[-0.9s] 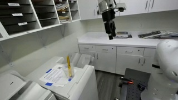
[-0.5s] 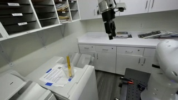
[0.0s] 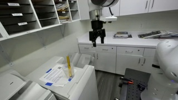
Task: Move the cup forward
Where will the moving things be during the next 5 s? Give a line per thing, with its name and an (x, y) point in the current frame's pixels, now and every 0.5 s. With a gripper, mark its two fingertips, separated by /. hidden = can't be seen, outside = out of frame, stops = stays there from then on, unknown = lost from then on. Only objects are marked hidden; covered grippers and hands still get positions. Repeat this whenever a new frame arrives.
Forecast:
clear plastic cup: (68, 71) (68, 71) (68, 71) (68, 71) (67, 71) (67, 71) (68, 71) (68, 70) (65, 66) (61, 64) (60, 64)
yellow pen: (69, 66) (69, 66) (69, 66) (68, 67) (68, 67) (68, 67) (67, 67) (67, 66) (64, 62) (61, 60) (60, 60)
black two-finger gripper: (95, 47)/(103, 43) (80, 58)/(91, 55) (76, 62)/(86, 59) (72, 65)/(82, 63) (70, 66)/(80, 64) (70, 68)/(78, 66) (72, 69)/(75, 68) (72, 67)/(73, 66) (68, 64)/(69, 63) (65, 62)/(66, 61) (63, 62)/(64, 62)

